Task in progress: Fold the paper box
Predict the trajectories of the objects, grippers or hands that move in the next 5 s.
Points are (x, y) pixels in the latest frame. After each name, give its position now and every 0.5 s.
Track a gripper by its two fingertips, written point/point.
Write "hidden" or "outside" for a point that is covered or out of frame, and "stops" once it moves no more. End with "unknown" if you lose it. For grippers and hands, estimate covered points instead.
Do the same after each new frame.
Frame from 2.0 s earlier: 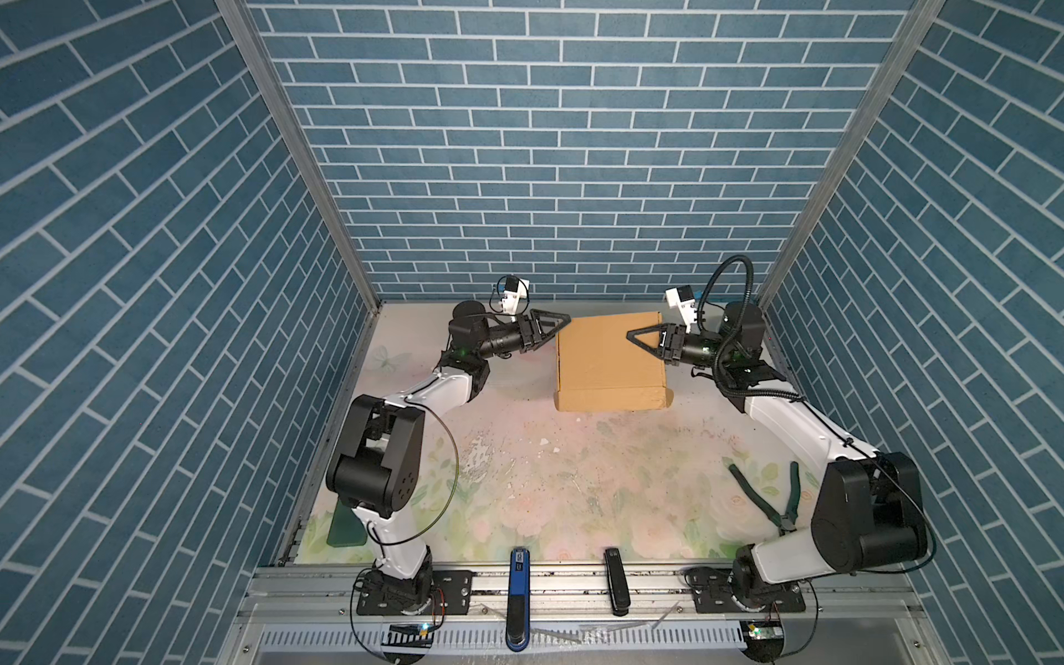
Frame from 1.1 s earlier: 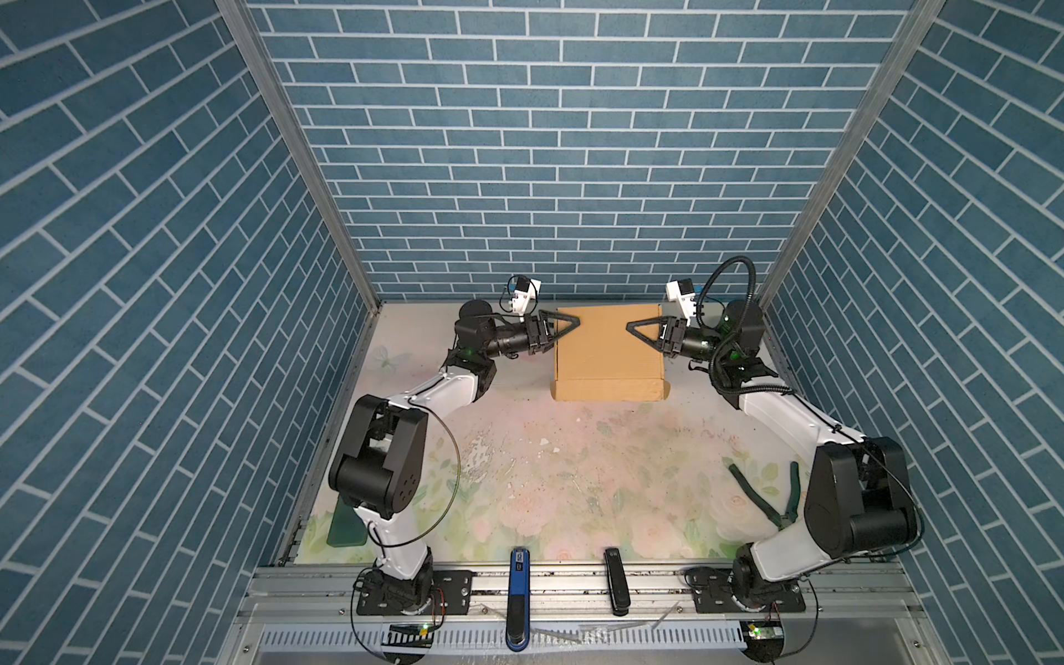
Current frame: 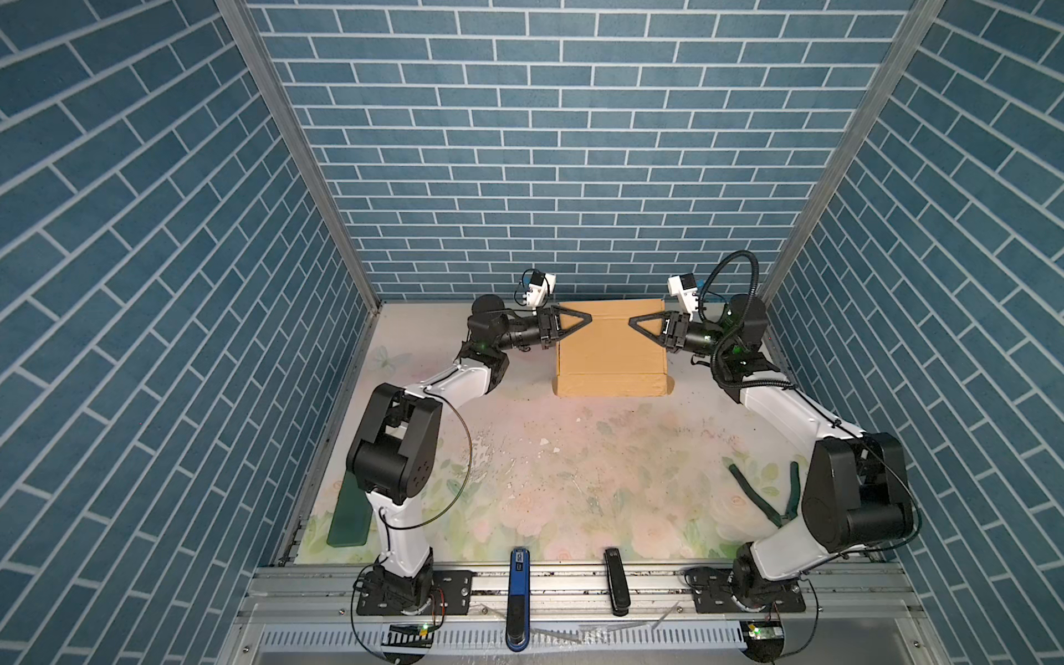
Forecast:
brown cardboard box: (612, 349) (612, 347) (610, 347) (610, 347) (607, 341) (596, 332) (584, 336) (578, 359) (573, 373) (576, 369) (574, 379)
robot's left gripper: (589, 323)/(591, 318) (590, 323)/(592, 317) (589, 326)/(593, 320) (589, 321)/(592, 318) (584, 315)/(586, 312) (572, 310)/(573, 304) (557, 321)/(560, 311) (547, 355)/(551, 341) (541, 376)/(544, 360) stops
robot's right gripper: (629, 322)/(629, 325) (628, 321)/(628, 324) (627, 321)/(627, 326) (627, 319)/(627, 325) (635, 312)/(635, 323) (647, 313)/(650, 324) (659, 321)/(677, 322) (657, 341)/(680, 333) (650, 383)/(670, 363) (630, 414)/(644, 387) (614, 416)/(627, 386)

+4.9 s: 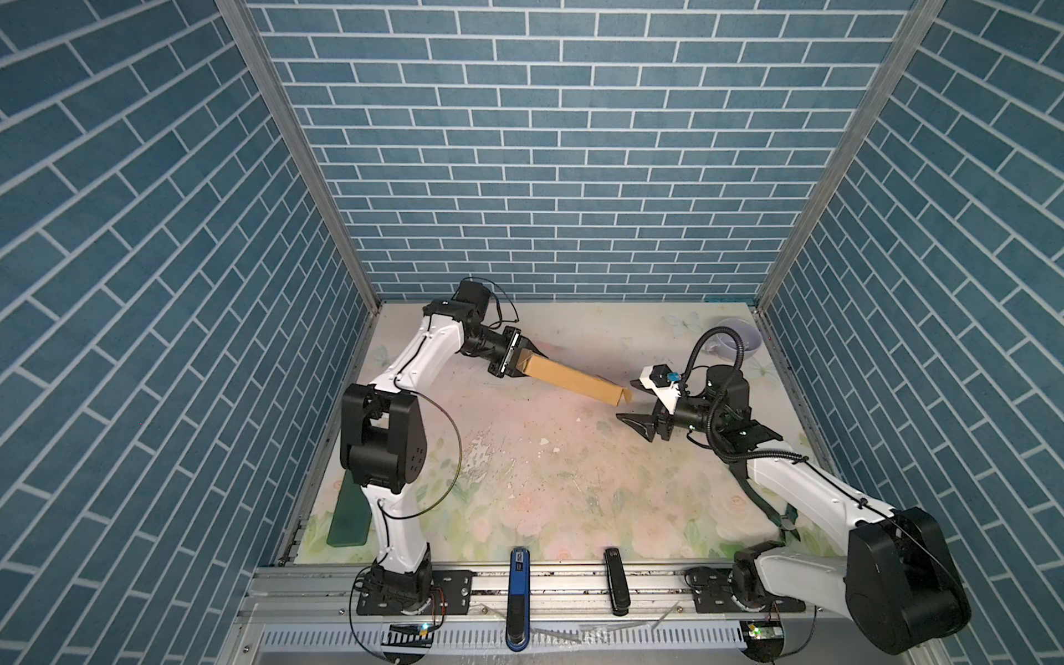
brown cardboard box: (574, 377) (575, 383) (575, 384) (575, 384) (575, 384) (575, 384) (576, 382) (578, 378) (578, 378) (578, 382) (580, 398)
robot's left gripper: (540, 374)/(546, 358) (539, 379)/(546, 363) (540, 380)/(546, 364) (540, 380)/(546, 364) (540, 380)/(546, 364) (540, 379)/(547, 363) (540, 381)/(547, 365) (544, 379)/(551, 362) (541, 374)/(549, 354) (493, 356)/(501, 337) (455, 328)/(465, 315)
robot's right gripper: (617, 415)/(630, 385) (602, 413)/(614, 381) (592, 412)/(603, 380) (587, 406)/(598, 380) (587, 403)/(595, 382) (587, 405)/(596, 382) (587, 404)/(594, 385) (590, 402)/(597, 384) (595, 401)/(602, 384) (598, 408)/(605, 391) (599, 420)/(605, 404)

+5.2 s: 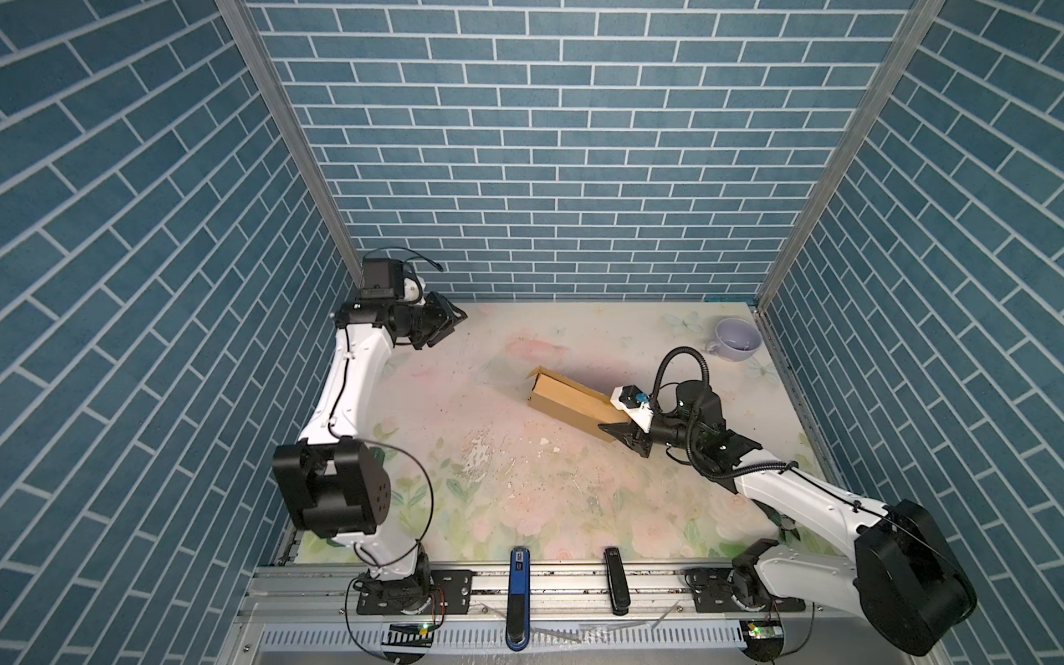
brown cardboard box: (580, 406) (572, 409) (568, 420) stops
robot's left gripper: (454, 328)/(465, 316) (471, 346)/(485, 342) (492, 361)/(507, 364) (489, 375)/(502, 378) (507, 388)/(519, 391) (510, 388)/(522, 391) (521, 390)/(528, 392) stops

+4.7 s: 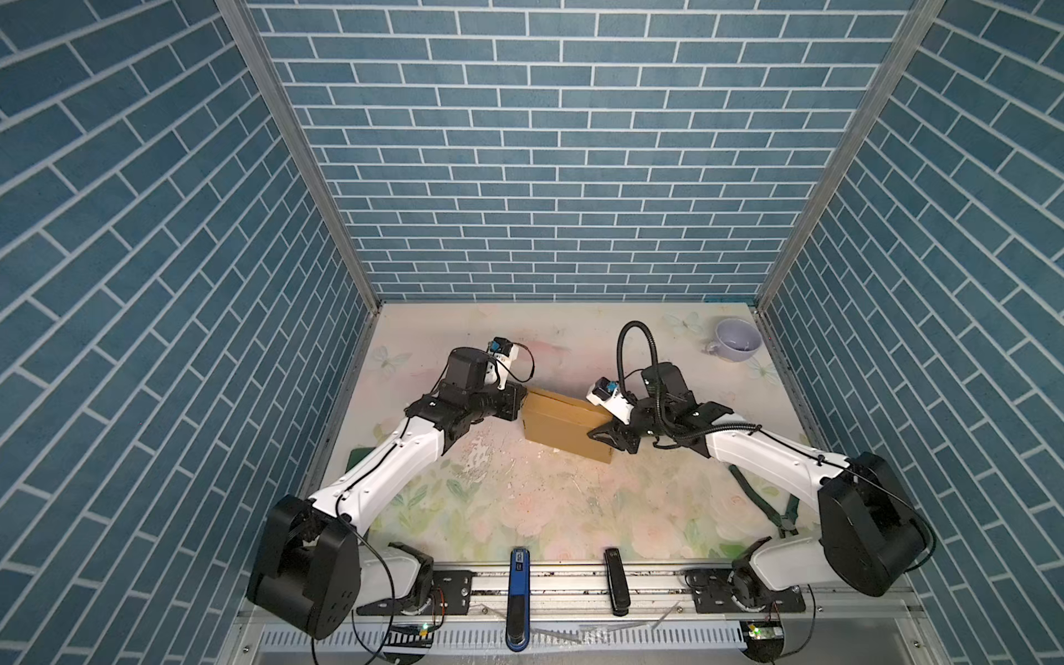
robot's right gripper: (588, 435)/(593, 421) (589, 435)/(594, 421) (588, 433)/(596, 413) (591, 427)/(600, 405) (603, 409)/(613, 390) (614, 387)/(630, 380) (629, 396)/(649, 405) (620, 392)/(636, 407) (613, 412)/(628, 426) stops

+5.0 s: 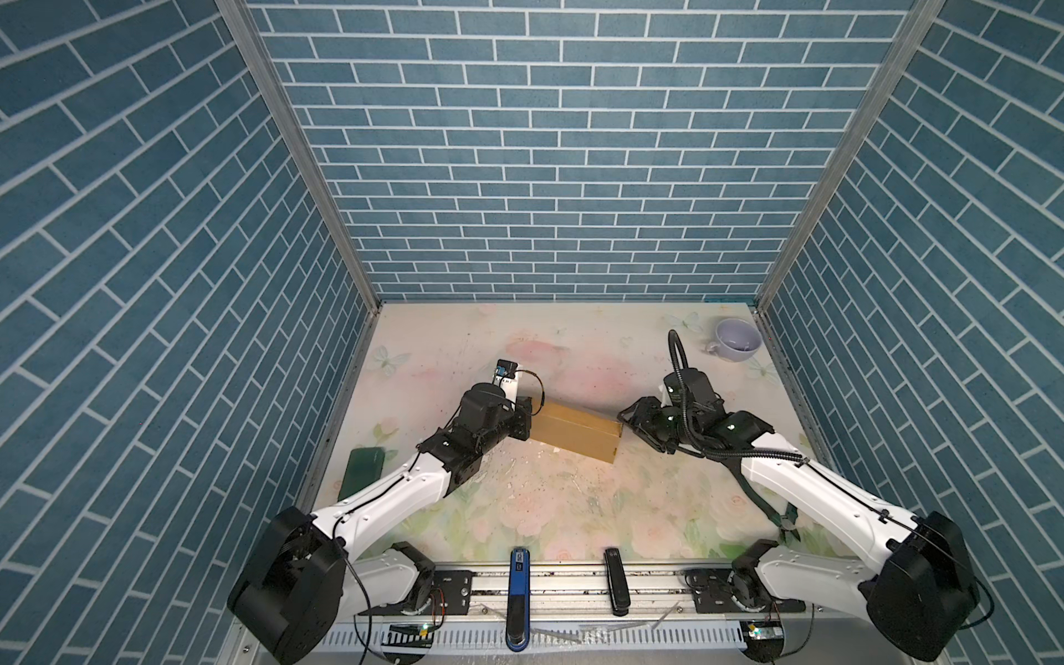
robot's left gripper: (530, 401)/(530, 401) (530, 401)/(531, 401) (531, 400)/(531, 400) (531, 401)/(531, 401) (531, 401)/(532, 401) (531, 400)/(532, 400) (531, 400)/(532, 401) (529, 401)/(533, 402) (525, 404)/(533, 405) (520, 412)/(529, 414) (516, 423)/(527, 425)
robot's right gripper: (620, 415)/(634, 428) (631, 393)/(653, 389) (608, 428)/(625, 402) (599, 430)/(610, 401) (594, 427)/(602, 401) (590, 425)/(598, 401) (589, 425)/(596, 402) (588, 426)/(593, 407) (588, 425)/(593, 407) stops

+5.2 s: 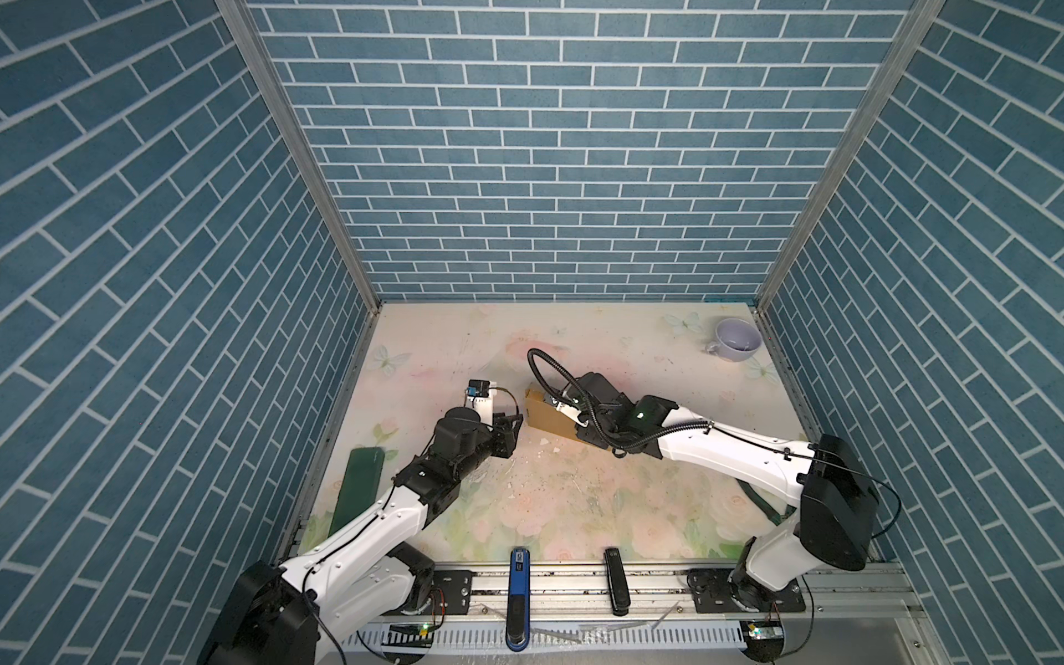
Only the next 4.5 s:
robot's left gripper: (506, 416)/(522, 418) (511, 396)/(527, 394) (522, 384)/(536, 381) (525, 386)/(537, 383) stops
robot's right gripper: (584, 417)/(591, 402) (583, 416)/(590, 401) (583, 416)/(590, 401) (583, 416)/(590, 401) (583, 416)/(590, 400) (582, 422)/(594, 397) (588, 397)/(609, 374) (607, 386)/(631, 380) (628, 410)/(649, 416) (619, 400)/(635, 407)

